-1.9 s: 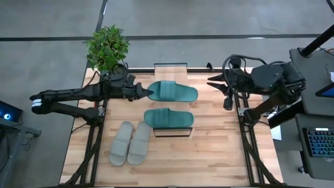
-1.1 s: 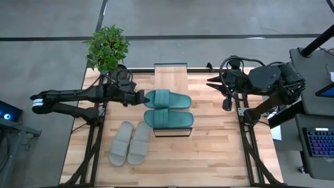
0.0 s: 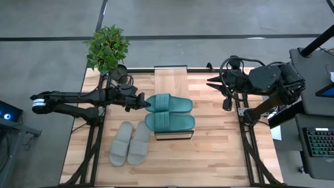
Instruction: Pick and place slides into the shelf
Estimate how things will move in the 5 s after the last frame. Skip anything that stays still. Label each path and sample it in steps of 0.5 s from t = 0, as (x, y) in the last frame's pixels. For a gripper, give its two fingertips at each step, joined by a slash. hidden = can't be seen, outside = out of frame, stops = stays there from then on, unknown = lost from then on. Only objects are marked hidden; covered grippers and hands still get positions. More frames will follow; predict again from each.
robot's left gripper: (149, 105)/(150, 105) (149, 107)/(150, 106) (148, 109)/(151, 108) (145, 112)/(148, 112) (144, 111)/(146, 110) (143, 108)/(144, 108) (138, 89)/(133, 89) (140, 89)/(136, 91) (140, 90)/(136, 91) (141, 90)/(137, 91) (147, 90)/(144, 91)
robot's right gripper: (206, 84)/(207, 81) (206, 84)/(207, 81) (206, 84)/(207, 81) (206, 84)/(207, 82) (206, 84)/(207, 82) (205, 85)/(205, 83) (189, 98)/(190, 97) (178, 104)/(178, 104) (171, 101)/(172, 100) (172, 101)/(171, 96) (180, 87)/(180, 87)

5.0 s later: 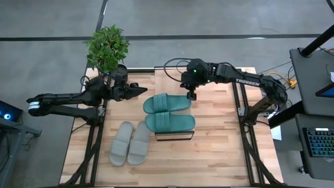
robot's right gripper: (180, 87)/(180, 87) (182, 91)/(182, 91) (182, 95)/(182, 95) (183, 99)/(183, 99) (176, 89)/(176, 89) (167, 90)/(167, 90) (166, 97)/(166, 97) (164, 94)/(164, 94) (163, 94)/(163, 94) (163, 97)/(163, 97) (166, 85)/(166, 85)

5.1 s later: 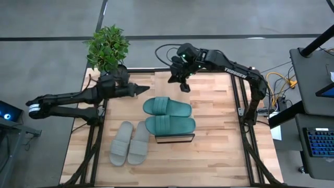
robot's left gripper: (149, 87)/(149, 88) (148, 91)/(148, 91) (149, 95)/(149, 95) (149, 98)/(149, 98) (149, 99)/(149, 99) (147, 100)/(147, 100) (140, 86)/(140, 86) (129, 79)/(123, 83) (142, 86)/(136, 91) (130, 96)/(128, 102) (121, 107)/(120, 112)
robot's right gripper: (169, 83)/(169, 83) (172, 81)/(172, 81) (172, 82)/(172, 82) (172, 82)/(172, 82) (173, 82)/(173, 82) (173, 82)/(173, 82) (172, 82)/(172, 82) (177, 87)/(177, 87) (178, 93)/(178, 93) (178, 97)/(178, 97) (177, 98)/(177, 98)

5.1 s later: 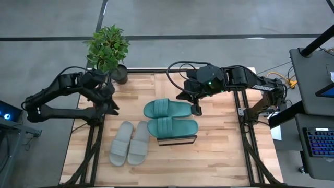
robot's left gripper: (118, 109)/(118, 114) (117, 114)/(117, 118) (112, 122)/(112, 128) (109, 128)/(109, 135) (118, 130)/(118, 137) (120, 136)/(121, 145) (119, 148)/(120, 156) (119, 154)/(119, 162) (112, 148)/(114, 155) (113, 147)/(115, 154) (112, 142)/(114, 148)
robot's right gripper: (177, 98)/(177, 98) (177, 98)/(177, 98) (177, 99)/(177, 99) (177, 101)/(177, 101) (177, 99)/(177, 99) (178, 99)/(178, 99) (184, 100)/(184, 100) stops

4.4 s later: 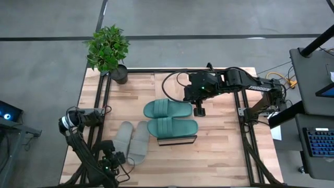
gray slide sandal: (121, 144) (120, 142) (119, 140) (118, 139) (116, 139) (114, 140) (112, 138) (111, 136) (110, 137) (117, 127) (121, 116)
robot's left gripper: (113, 149)/(115, 155) (112, 143)/(114, 149) (115, 145)/(115, 148) (111, 145)/(111, 145) (106, 141)/(106, 141) (105, 141)/(105, 141) (104, 140)/(104, 140) (102, 136)/(102, 136) (100, 135)/(100, 135) (106, 126)/(106, 126) (111, 115)/(111, 115)
robot's right gripper: (184, 100)/(184, 100) (184, 100)/(184, 100) (184, 100)/(184, 100) (184, 100)/(184, 100) (184, 100)/(184, 100) (184, 100)/(184, 100) (184, 100)/(184, 100) (184, 100)/(184, 100) (184, 100)/(184, 100) (178, 99)/(178, 99) (172, 110)/(169, 101)

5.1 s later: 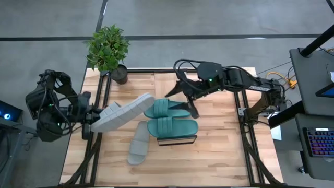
gray slide sandal: (121, 113) (123, 113) (125, 113) (125, 108) (125, 106) (126, 108) (129, 109) (130, 109) (132, 107) (142, 95) (161, 82)
robot's left gripper: (111, 114)/(111, 114) (113, 114)/(113, 114) (115, 114)/(115, 114) (114, 109)/(114, 109) (113, 103)/(113, 103) (115, 107)/(115, 107) (117, 108)/(117, 108) (117, 108)/(117, 108) (115, 102)/(118, 109) (108, 91)/(112, 102) (106, 86)/(109, 96)
robot's right gripper: (169, 109)/(166, 98) (160, 99)/(158, 88) (154, 104)/(151, 92) (152, 100)/(149, 89) (151, 95)/(148, 83) (151, 103)/(144, 92) (149, 103)/(144, 95) (147, 102)/(145, 100) (149, 98)/(148, 96) (156, 92)/(155, 89) (175, 76)/(175, 74)

